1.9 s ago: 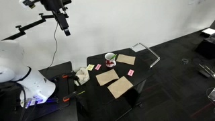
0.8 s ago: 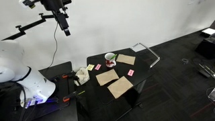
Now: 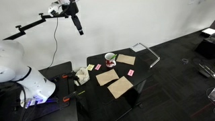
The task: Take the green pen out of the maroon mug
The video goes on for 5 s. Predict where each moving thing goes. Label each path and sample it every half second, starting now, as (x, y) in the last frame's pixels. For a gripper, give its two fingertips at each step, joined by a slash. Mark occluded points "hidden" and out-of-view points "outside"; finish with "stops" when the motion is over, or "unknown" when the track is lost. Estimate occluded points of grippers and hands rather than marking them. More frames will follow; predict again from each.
gripper: (83, 34)/(79, 29) (89, 39)/(89, 33) (97, 42)/(98, 35) (105, 46)/(105, 39) (109, 51)/(108, 44) (109, 51)/(107, 44) (109, 54)/(108, 47) (109, 54)/(109, 51) (109, 57)/(109, 54) stops

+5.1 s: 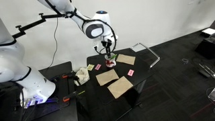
green pen: (112, 58) (112, 58) (112, 58) (112, 57) (113, 53) (114, 52) (115, 51) (117, 51) (117, 51) (122, 53) (125, 56)
gripper: (110, 58)/(109, 55) (111, 59)/(110, 56) (112, 59)/(111, 57) (112, 58)/(111, 57) (113, 53)/(113, 52) (114, 46)/(114, 45) (115, 46)/(115, 45) (117, 49)/(117, 48) (118, 49)/(117, 49) (123, 51)/(122, 51) (126, 55)/(125, 55)

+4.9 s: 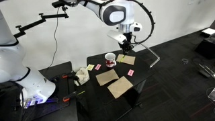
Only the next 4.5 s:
green pen: (125, 56) (124, 60) (123, 64) (122, 66) (122, 67) (124, 69) (125, 69) stops
gripper: (126, 54)/(125, 54) (126, 59)/(126, 59) (125, 63)/(124, 62) (123, 64)/(122, 64) (122, 67)/(121, 66) (123, 67)/(122, 67) (126, 67)/(124, 65) (131, 65)/(125, 60) (135, 57)/(127, 51) (132, 50)/(123, 44)

